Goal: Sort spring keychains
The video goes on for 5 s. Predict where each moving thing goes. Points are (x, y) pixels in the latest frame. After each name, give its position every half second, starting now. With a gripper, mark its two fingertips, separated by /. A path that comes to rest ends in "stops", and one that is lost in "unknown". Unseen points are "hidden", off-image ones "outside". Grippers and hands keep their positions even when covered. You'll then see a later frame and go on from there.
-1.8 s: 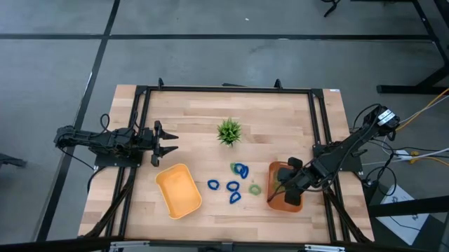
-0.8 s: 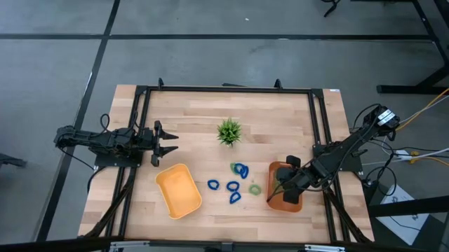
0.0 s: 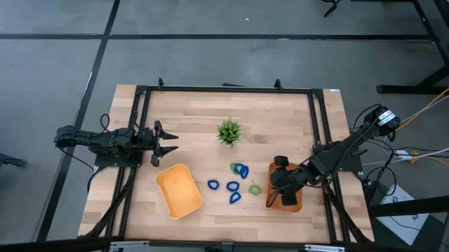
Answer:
green spring keychain: (236, 168) (236, 168) (236, 168) (236, 168) (236, 168) (236, 167) (237, 163) (240, 159) (241, 156) hidden hidden
robot's right gripper: (271, 188)/(269, 181) (256, 183)/(253, 176) (243, 176)/(241, 169) (239, 178)/(237, 171) (239, 177)/(237, 170) (240, 187)/(237, 180) (238, 176)/(236, 169) (238, 165)/(237, 158) (244, 162)/(244, 155) (240, 160)/(240, 153) (238, 163)/(238, 157)

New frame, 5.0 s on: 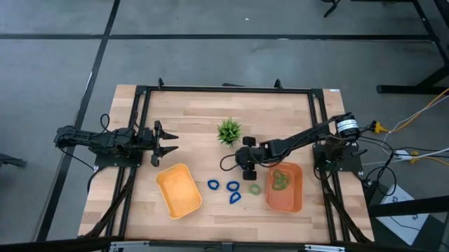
green spring keychain: hidden hidden hidden hidden (245, 170) (250, 169) (263, 171) (276, 173) (280, 175) (280, 178) (279, 181)
robot's right gripper: (238, 163)/(238, 157) (237, 164)/(237, 164) (238, 169)/(237, 169) (241, 177)/(241, 177) (245, 176)/(245, 175) (250, 175)/(250, 174) (264, 172)/(264, 172) (274, 175)/(274, 174) (282, 179)/(282, 179) (284, 184)/(285, 183) (283, 184)/(284, 181)

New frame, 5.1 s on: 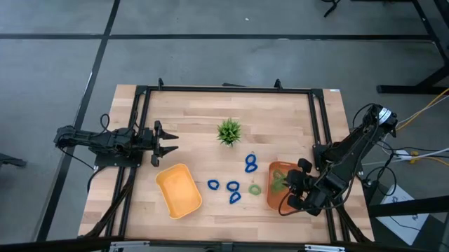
green spring keychain: (279, 182) (274, 190) (272, 191) (272, 191) hidden (272, 191) stops
robot's right gripper: (283, 184)/(284, 180) (283, 185)/(284, 180) (276, 183)/(277, 178) (262, 181)/(262, 175) (253, 180)/(251, 174) (247, 184)/(246, 178) (249, 191)/(246, 186) (251, 191)/(248, 187) (251, 189)/(249, 184) (250, 187)/(249, 183) (249, 185)/(249, 184)

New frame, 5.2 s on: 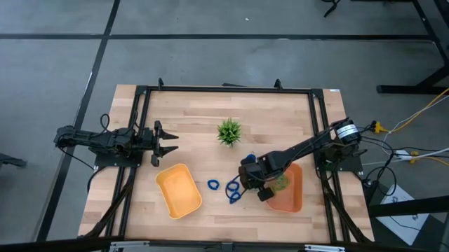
green spring keychain: hidden hidden (254, 181) (260, 179) (266, 177) (273, 179) (279, 180) (284, 182) stops
robot's right gripper: (249, 186)/(249, 185) (248, 184)/(248, 184) (250, 180)/(250, 179) (256, 174)/(256, 174) (264, 175)/(264, 175) (272, 177)/(272, 176) (278, 178)/(279, 177) (284, 181)/(284, 180) stops

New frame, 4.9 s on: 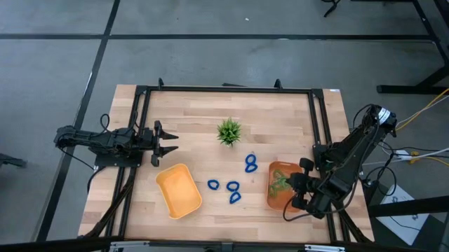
blue spring keychain: (250, 160) (250, 160) (250, 160) (250, 160) (250, 160) (250, 160) (250, 160) hidden hidden hidden (238, 166)
robot's right gripper: (286, 181)/(286, 181) (285, 180)/(286, 179) (285, 182)/(286, 176) (284, 182)/(285, 176) (275, 180)/(275, 174) (261, 178)/(261, 172) (253, 170)/(252, 164) (250, 165)/(249, 159) (248, 164)/(247, 159) (246, 167)/(246, 166) (237, 170)/(236, 169)

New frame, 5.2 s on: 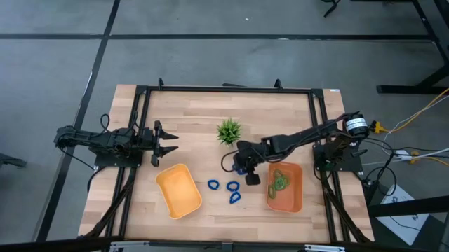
blue spring keychain: (238, 166) (236, 166) (233, 165) (227, 164) (222, 162) (219, 160) (217, 158) (217, 159) (217, 159) (217, 161) (215, 163)
robot's left gripper: (179, 138)/(179, 147) (178, 133)/(177, 141) (182, 138)/(181, 144) (198, 145)/(199, 150) (212, 152)/(214, 151) (215, 159)/(217, 156) (215, 159)/(217, 157) (216, 156)/(216, 156) (216, 155)/(216, 155) (216, 157)/(216, 157) (215, 162)/(215, 162)
robot's right gripper: (235, 170)/(235, 169) (234, 169)/(234, 168) (230, 168)/(230, 167) (226, 169)/(226, 168) (220, 166)/(219, 164) (217, 164)/(216, 162) (215, 160)/(215, 158) (215, 161)/(215, 159) (217, 163)/(216, 160) (219, 167)/(217, 161) (222, 172)/(219, 164)

